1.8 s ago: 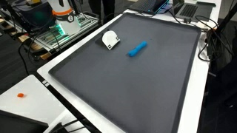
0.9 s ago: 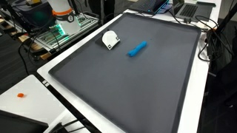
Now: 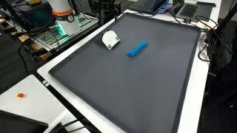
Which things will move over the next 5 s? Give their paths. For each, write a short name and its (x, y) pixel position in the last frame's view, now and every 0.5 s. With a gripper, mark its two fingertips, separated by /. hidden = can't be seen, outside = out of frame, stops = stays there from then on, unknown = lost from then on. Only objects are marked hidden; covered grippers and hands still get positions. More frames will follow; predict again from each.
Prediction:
white dough scraper: (111, 40) (111, 40) (111, 40) (111, 40) (111, 40) (111, 39) (112, 38) (113, 34) (116, 23) (127, 24) (137, 24)
gripper: (101, 19)/(115, 21) (104, 28)/(117, 31) (106, 33)/(119, 35) (105, 35)/(118, 38) (106, 36)/(117, 38) (110, 37)/(114, 38) (113, 38)/(114, 38) (115, 35)/(116, 35) (116, 21)/(118, 21) (128, 14)/(130, 14) (139, 19)/(140, 19)

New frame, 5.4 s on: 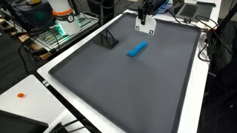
white dough scraper: (146, 25) (145, 27) (145, 30) (145, 33) (146, 35) (147, 38) (147, 39) (146, 40) (145, 40) (142, 38) (141, 35)
gripper: (143, 25)/(143, 25) (144, 27)/(144, 26) (143, 29)/(144, 28) (142, 34)/(143, 33) (144, 36)/(144, 36) (145, 38)/(145, 38) (145, 39)/(145, 39) (144, 40)/(144, 40) (143, 40)/(143, 40) (139, 39)/(140, 38) (137, 36)/(138, 36)

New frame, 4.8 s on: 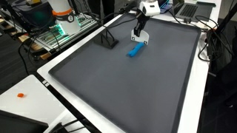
white dough scraper: (140, 37) (142, 33) (144, 32) (143, 35) (142, 38) (143, 39) (142, 40) (141, 41) (141, 41) (140, 40) (140, 40)
gripper: (138, 37)/(138, 36) (139, 34)/(139, 33) (141, 33)/(141, 32) (140, 35)/(140, 35) (139, 39)/(140, 38) (140, 40)/(140, 39) (139, 41)/(139, 40) (139, 42)/(139, 41) (138, 41)/(139, 41) (138, 40)/(138, 40) (137, 40)/(138, 39)

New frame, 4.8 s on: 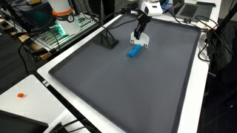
gripper: (137, 40)/(138, 39) (138, 39)/(139, 38) (141, 37)/(141, 36) (139, 39)/(140, 38) (138, 41)/(138, 41) (137, 42)/(138, 42) (136, 44)/(137, 43) (135, 44)/(136, 44) (135, 44)/(136, 43) (134, 44)/(135, 43) (133, 42)/(133, 41)

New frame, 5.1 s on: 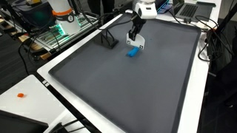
white dough scraper: (136, 41) (137, 39) (137, 40) (136, 42) (136, 44) (136, 45) (136, 46) (135, 47) (134, 47) (133, 46) (132, 45)
gripper: (133, 41)/(133, 40) (134, 39)/(135, 39) (133, 41)/(134, 40) (133, 42)/(133, 42) (133, 44)/(134, 44) (133, 46)/(134, 45) (133, 46)/(133, 46) (133, 47)/(133, 46) (132, 47)/(132, 46) (130, 46)/(131, 45) (130, 45)/(130, 44)

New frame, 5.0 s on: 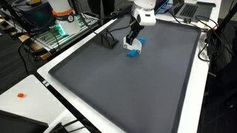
white dough scraper: (132, 45) (130, 39) (127, 32) (124, 28) (118, 30) (114, 32) (112, 35) (111, 36) (112, 38) stops
gripper: (130, 45)/(130, 44) (130, 42)/(130, 41) (127, 31)/(129, 31) (122, 26)/(123, 25) (117, 27)/(119, 27) (114, 31)/(116, 31) (113, 33)/(114, 33) (113, 34)/(114, 35) (113, 36)/(114, 36) (113, 37)/(115, 37) (110, 36)/(118, 38)

